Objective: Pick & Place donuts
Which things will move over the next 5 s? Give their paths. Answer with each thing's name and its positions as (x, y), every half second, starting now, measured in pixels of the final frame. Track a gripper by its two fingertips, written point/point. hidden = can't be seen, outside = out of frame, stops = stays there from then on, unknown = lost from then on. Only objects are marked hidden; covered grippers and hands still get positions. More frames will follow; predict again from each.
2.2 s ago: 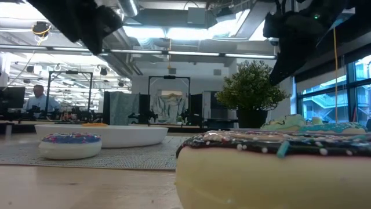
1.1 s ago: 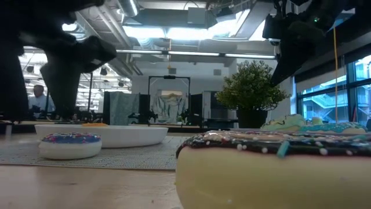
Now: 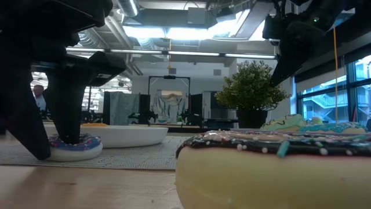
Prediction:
small blue donut with sprinkles: (72, 147) (74, 137) (78, 119) (90, 72) (84, 93) (78, 114) (74, 121) (72, 125) (71, 130) stops
robot's left gripper: (71, 150)/(48, 156) (72, 149)/(64, 151) (75, 118)/(69, 120) (94, 69)/(92, 69) (98, 80)/(99, 80) (88, 108)/(88, 109) (82, 117)/(81, 118) (81, 117)/(80, 121) (79, 118)/(75, 124) (80, 114)/(75, 121) (71, 69)/(72, 62)
robot's right gripper: (270, 85)/(270, 87) (270, 84)/(270, 87) (270, 85)/(270, 87) (269, 84)/(269, 86) (267, 83)/(267, 85) (263, 82)/(265, 84) (264, 82)/(265, 84) (263, 81)/(265, 84) (268, 81)/(268, 85) stops

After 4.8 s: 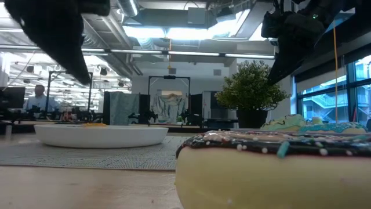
pink donut with chocolate drizzle: hidden hidden hidden hidden hidden hidden hidden hidden hidden (49, 41) (154, 17)
robot's left gripper: (88, 83)/(88, 84) (38, 43)/(40, 28) outside outside outside outside outside outside outside (80, 50)/(84, 40) (150, 29)/(157, 23)
robot's right gripper: (268, 81)/(268, 85) (262, 77)/(265, 83) (248, 64)/(254, 74) (249, 58)/(254, 70) (249, 59)/(255, 70) (249, 59)/(255, 70) (249, 59)/(255, 70) (249, 59)/(255, 70) (249, 59)/(255, 70) (229, 34)/(233, 47) (199, 16)/(203, 32)

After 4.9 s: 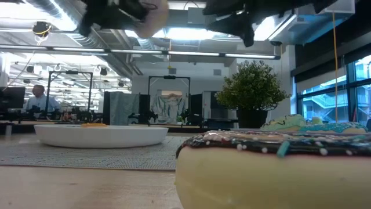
pink donut with chocolate drizzle: (151, 16) (166, 21) (167, 20) (168, 18) (169, 18) (175, 22) (201, 45) (228, 68) (267, 93) (264, 105) (265, 115)
robot's left gripper: (143, 28)/(150, 21) (159, 30)/(166, 25) (160, 30)/(167, 25) (161, 25)/(168, 20) (161, 25)/(168, 20) (161, 26)/(171, 18) (150, 11)/outside (135, 0)/outside stops
robot's right gripper: (202, 14)/(206, 28) (190, 16)/(199, 40) outside/(183, 22) (167, 7)/(176, 23) (172, 15)/(177, 23) (174, 18)/(176, 21) (175, 22)/(177, 24) (213, 49)/(213, 53) (270, 83)/(270, 86) (276, 102)/(276, 104) (271, 106)/(270, 108)

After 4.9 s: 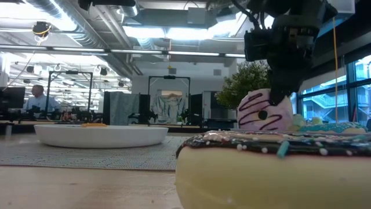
pink donut with chocolate drizzle: (265, 115) (265, 117) (265, 119) (267, 120) (269, 120) (270, 120) (272, 120) (272, 121) (269, 122) stops
robot's right gripper: (271, 106)/(272, 108) (269, 105)/(269, 110) (271, 109)/(272, 114) (268, 104)/(271, 106) (275, 105)/(277, 107) (267, 103)/(272, 106) (278, 106)/(284, 108) (284, 105)/(291, 107) (270, 68)/(272, 77) (320, 44)/(325, 66) outside

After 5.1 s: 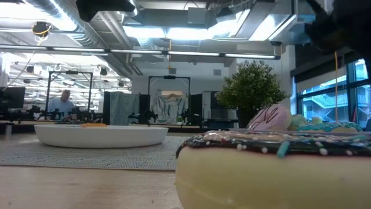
robot's left gripper: (134, 8)/outside (134, 8)/outside (134, 8)/outside (134, 8)/outside (156, 5)/outside outside outside outside outside outside outside
robot's right gripper: outside outside outside outside (354, 61)/(355, 67) (253, 0)/(256, 10) outside outside outside outside outside

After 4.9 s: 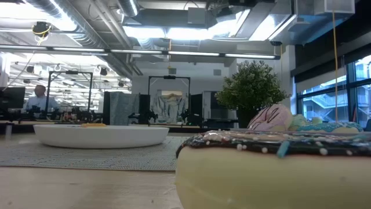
small white and orange donut: hidden hidden (153, 84) (138, 99) (126, 121) (125, 124) (123, 126) hidden hidden hidden hidden
robot's left gripper: outside outside (150, 73)/(150, 76) (129, 92)/(128, 94) (122, 116)/(121, 120) (120, 120)/(118, 124) (117, 123)/(112, 130) (106, 131)/(94, 142) (102, 108)/(88, 113) (122, 40)/(113, 22) (130, 24)/(125, 5)
robot's right gripper: outside outside/(257, 9) (234, 10)/(246, 23) (237, 23)/(248, 34) (238, 23)/(249, 34) (241, 25)/(252, 35) (242, 25)/(252, 35) (243, 24)/(253, 35) (247, 19)/(255, 33) outside/(239, 23) (256, 52)/(232, 89)

